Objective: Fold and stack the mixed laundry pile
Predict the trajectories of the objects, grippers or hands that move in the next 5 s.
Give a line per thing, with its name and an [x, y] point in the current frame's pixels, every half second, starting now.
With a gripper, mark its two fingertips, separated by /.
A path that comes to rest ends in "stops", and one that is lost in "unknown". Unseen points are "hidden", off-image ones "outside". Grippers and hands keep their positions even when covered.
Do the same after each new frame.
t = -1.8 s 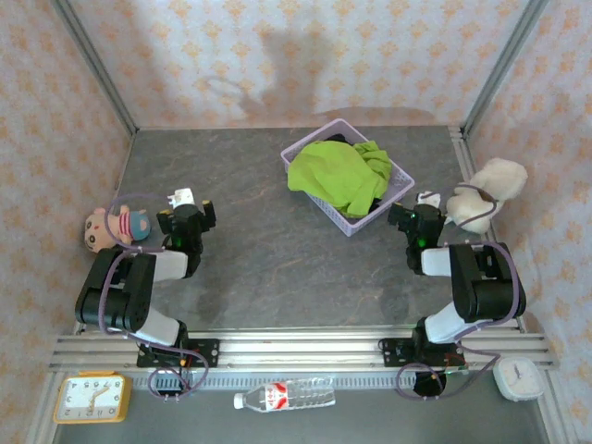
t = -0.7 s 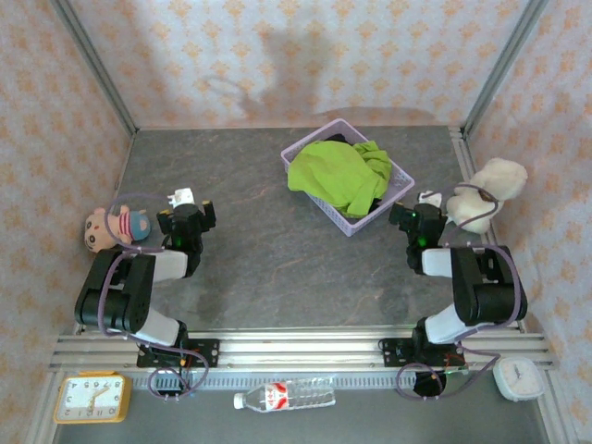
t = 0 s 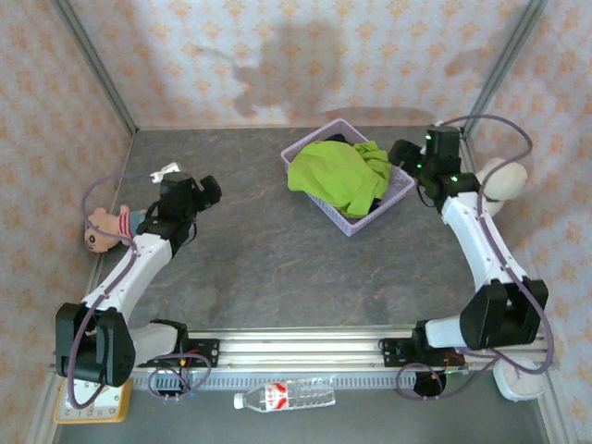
lime green shorts: [339, 174] [342, 174] [349, 173] [395, 171] [414, 171] [413, 167] [372, 150] [317, 165] [297, 209] [296, 207] [295, 203]
purple plastic basket: [348, 178] [349, 177] [355, 175] [402, 174] [423, 175] stops
dark navy garment: [348, 176] [349, 175] [355, 173] [399, 173] [418, 174] stops
white plush toy: [487, 193] [487, 193] [487, 193] [498, 199] [503, 203] stops
robot's left gripper: [179, 198]/[209, 183] [203, 226]/[228, 208] [207, 236]/[232, 218] [214, 237]/[240, 219] [220, 230]/[246, 213] [222, 236]/[249, 219] [225, 224]/[251, 205] [194, 215]/[218, 191] [223, 243]/[252, 229] [238, 259]/[247, 256] [217, 183]/[217, 183]
robot's right gripper: [398, 151]/[424, 163] [311, 195]/[339, 191] [330, 198]/[337, 196] [381, 185]/[395, 187] [408, 161]/[437, 171] [421, 187]/[421, 187] [413, 85]/[413, 85] [338, 118]/[356, 134] [343, 190]/[365, 203] [348, 235]/[360, 241] [363, 233]/[363, 233]

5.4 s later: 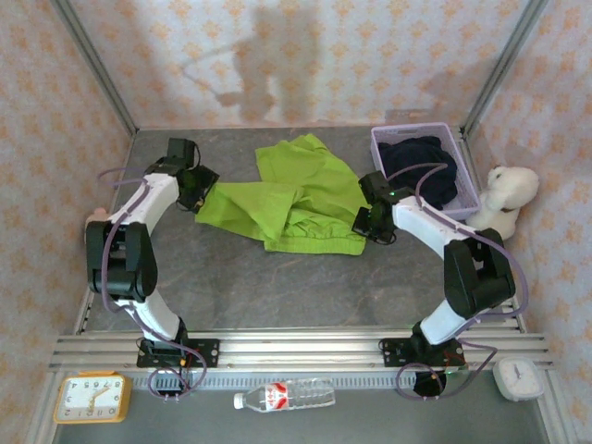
lime green shorts: [294, 200] [294, 200] [293, 200] [291, 199] [290, 199] [290, 197] [286, 177] [284, 154] [269, 168] [281, 195] [297, 218]
robot's left gripper: [201, 202]/[213, 182] [246, 226]/[275, 216] [269, 204]/[269, 204] [212, 139]/[241, 131] [220, 208]/[251, 197] [242, 238]/[258, 227] [250, 195]/[250, 195] [192, 101]/[192, 101] [166, 114]/[166, 114] [228, 143]/[253, 126] [231, 199]/[256, 181]
robot's right gripper: [366, 234]/[366, 234] [366, 234]/[366, 234] [368, 238]/[368, 238] [367, 235]/[367, 235] [358, 236]/[378, 243] [355, 242]/[362, 245] [353, 197]/[353, 197] [374, 119]/[374, 119] [369, 132]/[369, 132] [381, 138]/[390, 158] [350, 188]/[365, 197]

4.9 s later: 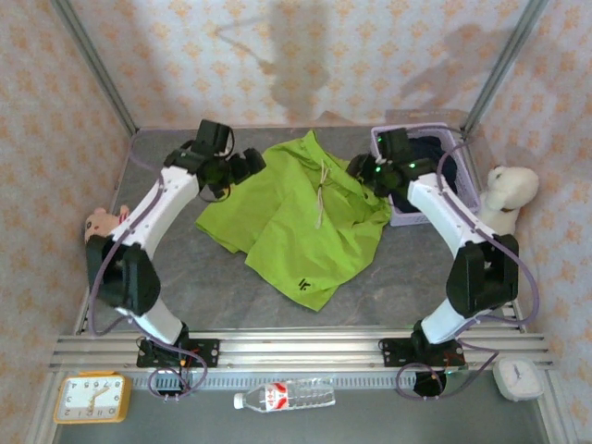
lime green shorts: [297, 218] [297, 218] [270, 216] [270, 216] [272, 218] [276, 221] [277, 222] [275, 222] [273, 218] stops
robot's left gripper: [232, 185]/[259, 167] [229, 230]/[243, 220] [199, 203]/[214, 193] [201, 204]/[222, 191] [200, 211]/[218, 200] [196, 205]/[220, 194] [212, 218]/[237, 202] [213, 241]/[237, 226] [205, 213]/[231, 204] [201, 224]/[229, 211] [211, 292]/[230, 280]
robot's right gripper: [353, 171]/[369, 182] [344, 226]/[356, 231] [302, 232]/[318, 237] [327, 218]/[344, 219] [348, 214]/[348, 214] [372, 216]/[386, 221] [375, 224]/[378, 225] [382, 238]/[382, 238] [367, 249]/[385, 257] [371, 245]/[371, 245] [369, 244]/[369, 244]

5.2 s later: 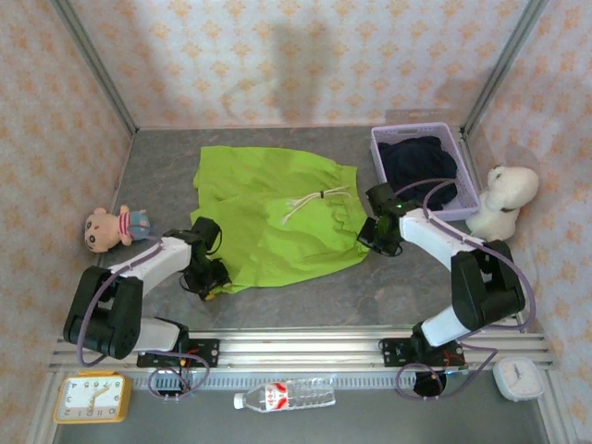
lime green shorts: [273, 215] [269, 155] [285, 143] [297, 193] [297, 235] [297, 235] [297, 235] [296, 235] [292, 237] [288, 238] [288, 239]
robot's left gripper: [215, 294]/[226, 287] [220, 157]/[220, 157] [193, 94]/[193, 94] [206, 264]/[231, 249] [230, 225]/[252, 213] [222, 230]/[239, 221] [239, 180]/[250, 172] [247, 176]/[254, 171] [235, 167]/[235, 167] [189, 128]/[212, 131] [198, 168]/[219, 165]
robot's right gripper: [370, 245]/[370, 245] [350, 171]/[350, 171] [361, 92]/[361, 92] [386, 233]/[400, 246] [353, 215]/[365, 224] [353, 226]/[365, 234] [355, 229]/[366, 236] [362, 232]/[368, 236] [365, 234]/[370, 237] [363, 233]/[369, 236] [358, 208]/[364, 211]

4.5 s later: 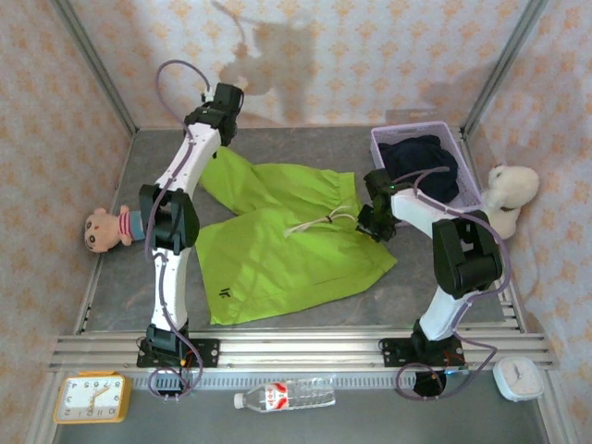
lime green shorts: [288, 238] [288, 239] [287, 240] [289, 234] [290, 230] [290, 230] [289, 229] [288, 228] [288, 220] [285, 189] [281, 155]
robot's left gripper: [189, 129]/[212, 132] [198, 168]/[220, 165] [204, 199]/[226, 194] [205, 176]/[227, 169] [200, 195]/[230, 182] [208, 284]/[237, 270] [209, 311]/[227, 300] [218, 300]/[218, 300] [203, 241]/[203, 241] [210, 222]/[210, 222] [182, 52]/[182, 52]
robot's right gripper: [363, 233]/[369, 236] [358, 207]/[364, 211] [336, 189]/[341, 192] [336, 180]/[349, 189] [349, 199]/[371, 210] [372, 239]/[397, 252] [373, 255]/[392, 266] [378, 263]/[381, 265] [379, 235]/[379, 235] [370, 212]/[370, 212] [368, 34]/[368, 34]

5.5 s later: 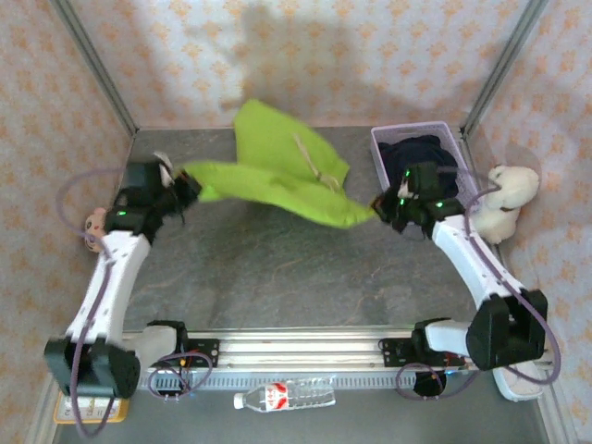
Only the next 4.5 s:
lime green shorts: [281, 168] [266, 145] [251, 121] [257, 142] [278, 196] [268, 204] [260, 206] [256, 205] stops
robot's left gripper: [197, 184]/[197, 184] [200, 177]/[200, 177] [110, 30]/[110, 30] [190, 193]/[190, 193] [198, 217]/[198, 217] [180, 229]/[180, 229] [196, 164]/[196, 164] [196, 182]/[196, 182] [178, 191]/[178, 191] [174, 200]/[174, 200]
robot's right gripper: [372, 206]/[372, 206] [352, 160]/[352, 160] outside [362, 206]/[362, 206] [376, 196]/[376, 196] [383, 218]/[383, 218] [354, 182]/[357, 185] [283, 261]/[299, 257] [266, 297]/[281, 283] [277, 280]/[277, 280]

